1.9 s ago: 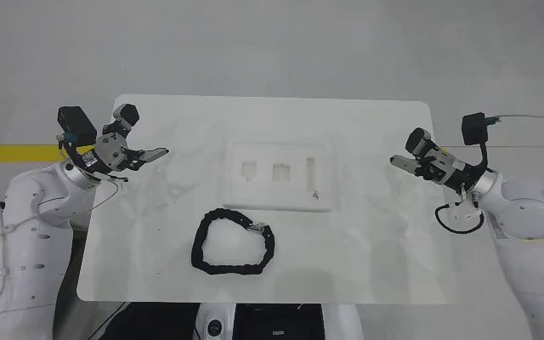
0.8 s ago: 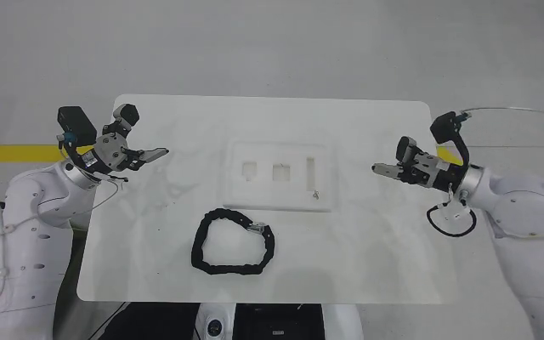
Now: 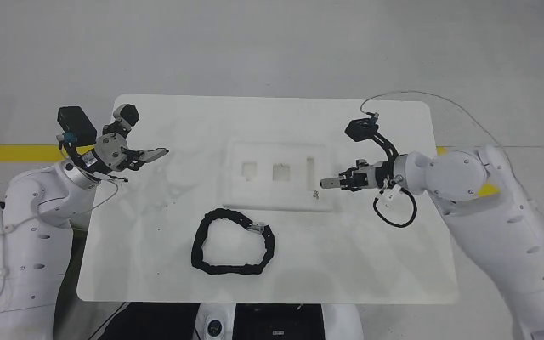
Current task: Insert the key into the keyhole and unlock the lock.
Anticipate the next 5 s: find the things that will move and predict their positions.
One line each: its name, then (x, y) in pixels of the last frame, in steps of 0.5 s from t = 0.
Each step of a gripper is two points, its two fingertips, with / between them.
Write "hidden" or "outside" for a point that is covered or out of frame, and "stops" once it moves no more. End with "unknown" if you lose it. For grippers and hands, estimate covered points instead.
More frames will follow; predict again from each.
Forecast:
white foam tray: (279, 175) (279, 175) (279, 175) (279, 175) (279, 175) (279, 175) (279, 174) (283, 170) (293, 165) (296, 165) (288, 169)
robot's right gripper: (319, 185)/(352, 171) (296, 194)/(334, 178) (296, 193)/(334, 177) (295, 201)/(337, 182) (295, 205)/(328, 189) (301, 201)/(320, 193) (313, 193)/(313, 193) (320, 183)/(321, 183) (340, 173)/(341, 173) (329, 171)/(329, 171) (330, 180)/(331, 180)

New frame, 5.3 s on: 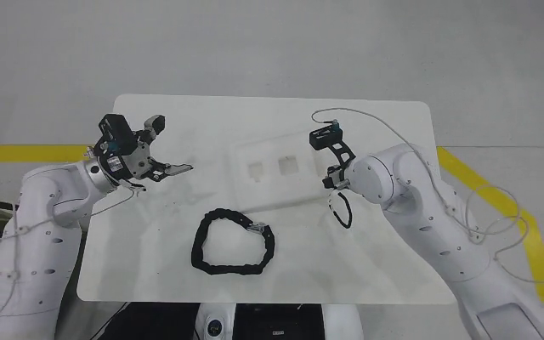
robot's left gripper: (164, 117)/(193, 170) (225, 134)/(244, 187) (248, 143)/(263, 193) (258, 141)/(270, 190) (263, 134)/(277, 185) (251, 154)/(257, 212) (245, 197)/(236, 256) (243, 200)/(234, 258) (251, 210)/(238, 267) (261, 214)/(242, 266) (262, 215)/(247, 256)
robot's right gripper: (326, 179)/(327, 179) (325, 180)/(326, 180) (328, 181)/(329, 181) (331, 182)/(332, 182) (342, 178)/(343, 177) (357, 181)/(358, 181) (347, 184)/(347, 183) stops

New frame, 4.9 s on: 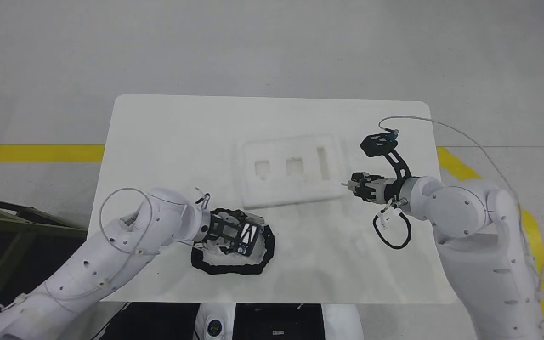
small silver key: (347, 184) (347, 184) (347, 184) (347, 184) (347, 184) (343, 186) (326, 196) (309, 206) (299, 212) stops
robot's left gripper: (262, 216)/(246, 258) (260, 213)/(249, 249) (259, 214)/(251, 238) (259, 218)/(254, 236) (262, 224)/(261, 228) (262, 217)/(262, 221) (257, 223)/(257, 228) (257, 222)/(257, 227) (264, 222)/(263, 227) (257, 223)/(257, 227) (255, 220)/(255, 225)
robot's right gripper: (347, 184)/(347, 183) (347, 184)/(347, 183) (347, 184)/(347, 183) (347, 184)/(347, 183) (347, 184)/(347, 183) (342, 185)/(343, 185) (328, 195)/(328, 195) (312, 205)/(313, 205) (301, 207)/(302, 207) stops

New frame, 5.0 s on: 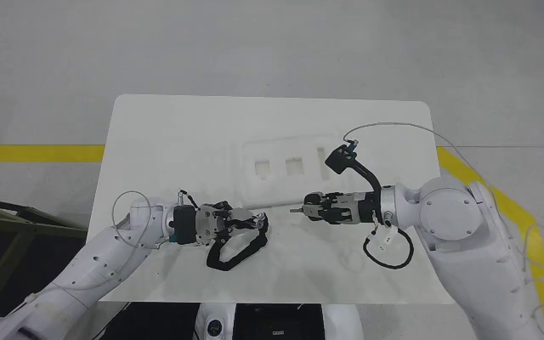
small silver key: (298, 211) (285, 224) (272, 224) (271, 221) stops
robot's right gripper: (301, 209)/(301, 209) (288, 223)/(289, 222) (275, 222)/(276, 222) stops

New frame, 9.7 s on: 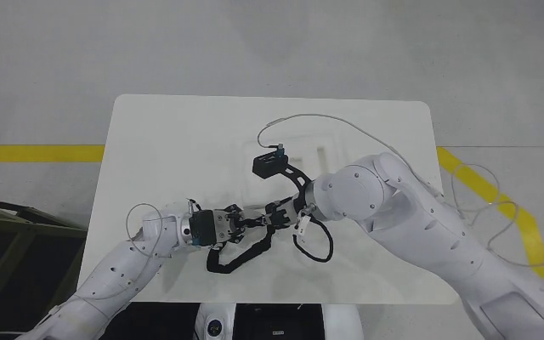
small silver key: (266, 219) (265, 219) hidden hidden hidden (273, 212) stops
robot's right gripper: (265, 220)/(265, 219) (264, 218)/(265, 218) (260, 219)/(262, 218) (250, 221)/(271, 208) (263, 208)/(286, 197) (278, 214)/(285, 210) (277, 214)/(278, 214) (274, 216)/(275, 215) (275, 212)/(276, 211) (274, 214)/(279, 210) (274, 212)/(274, 212)

